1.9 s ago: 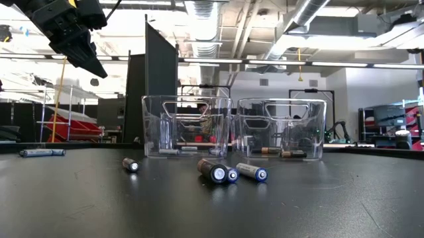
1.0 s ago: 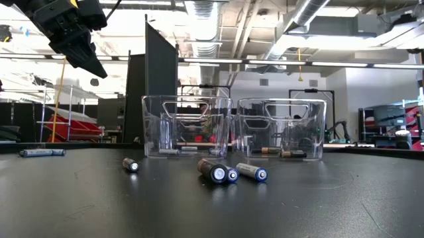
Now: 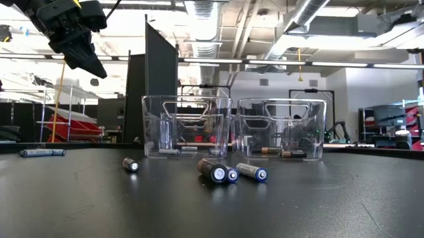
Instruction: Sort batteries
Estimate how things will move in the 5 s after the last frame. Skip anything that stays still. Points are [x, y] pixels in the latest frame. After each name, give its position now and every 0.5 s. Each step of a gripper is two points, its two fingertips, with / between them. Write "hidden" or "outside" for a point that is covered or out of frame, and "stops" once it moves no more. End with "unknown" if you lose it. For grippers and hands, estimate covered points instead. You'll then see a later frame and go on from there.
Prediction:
silver and blue battery: hidden hidden hidden hidden hidden hidden hidden hidden [352, 134] [242, 93] [208, 65]
right gripper: outside outside outside outside outside outside outside outside [351, 117]/[357, 117] [244, 80]/[250, 83] [208, 55]/[213, 60]

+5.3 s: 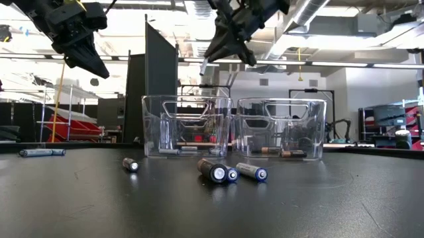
silver and blue battery: [204, 66] [187, 106] [186, 134] [185, 146] [185, 148] stops
right gripper: [204, 58]/[209, 62] [187, 97]/[191, 100] [186, 126]/[190, 128] [205, 117]/[209, 119] [237, 82]/[241, 84] [269, 47]/[273, 50] outside outside outside outside outside

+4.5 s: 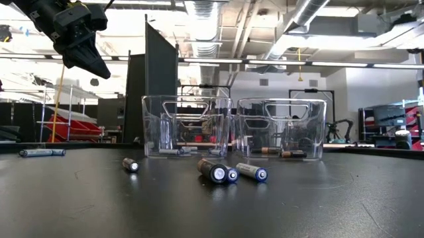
black and copper battery: hidden hidden hidden hidden hidden hidden [307, 80] [262, 111] [258, 143] [259, 147] [263, 151]
right gripper: outside outside outside outside outside outside [302, 77]/[307, 79] [260, 106]/[265, 109] [256, 138]/[261, 139] [256, 134]/[262, 136] [255, 120]/[263, 121]

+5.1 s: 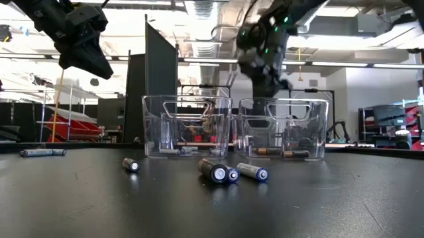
left gripper: [106, 79]/[113, 74] [101, 85]/[107, 80] [78, 104]/[83, 99] [69, 128]/[72, 126] [77, 129]/[79, 127] [75, 131]/[78, 129] [72, 138]/[75, 136] [69, 144]/[72, 142] [65, 149]/[69, 146] [65, 149]/[68, 147] [61, 152]/[65, 149]
right gripper: [255, 117]/[263, 118] [296, 52]/[305, 59] [362, 63]/[378, 70] [357, 90]/[371, 100] [337, 101]/[342, 114] [348, 110]/[350, 123] stops

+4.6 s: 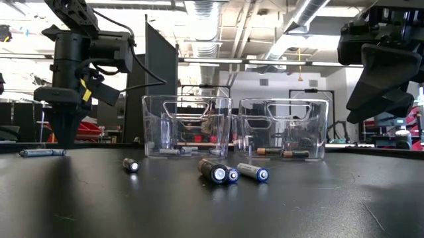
left gripper: [65, 149]/[68, 147] [60, 152]/[64, 150] [55, 156]/[59, 152] [53, 157]/[56, 154] [54, 157]/[57, 155] [61, 151]/[63, 149] [76, 138]/[78, 136] [72, 140]/[74, 139] [58, 152]/[61, 150] [55, 157]/[57, 155] [55, 157]/[57, 155]

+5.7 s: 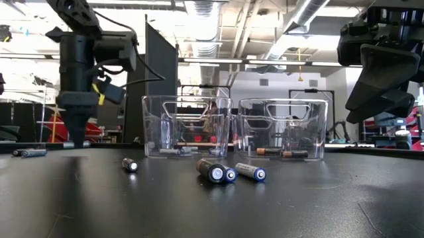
silver and blue battery: [77, 145] [127, 104] [165, 96] [187, 139] [188, 145] [189, 149] stops
left gripper: [78, 148]/[79, 146] [128, 106]/[130, 104] [166, 98]/[168, 96] [187, 140]/[188, 138] [187, 143]/[189, 140] [184, 128]/[188, 126] [152, 93]/[158, 91] [89, 102]/[96, 101] [66, 122]/[61, 121] [44, 141]/[26, 140] [30, 149]/[13, 149]
right gripper: [347, 110]/[349, 123] [351, 115]/[353, 128] [352, 118]/[355, 130] [348, 116]/[354, 129] [347, 116]/[353, 129] [347, 117]/[353, 130] [348, 118]/[354, 131] [349, 119]/[353, 131] [343, 120]/[349, 131] [338, 120]/[344, 132] [338, 120]/[343, 132]

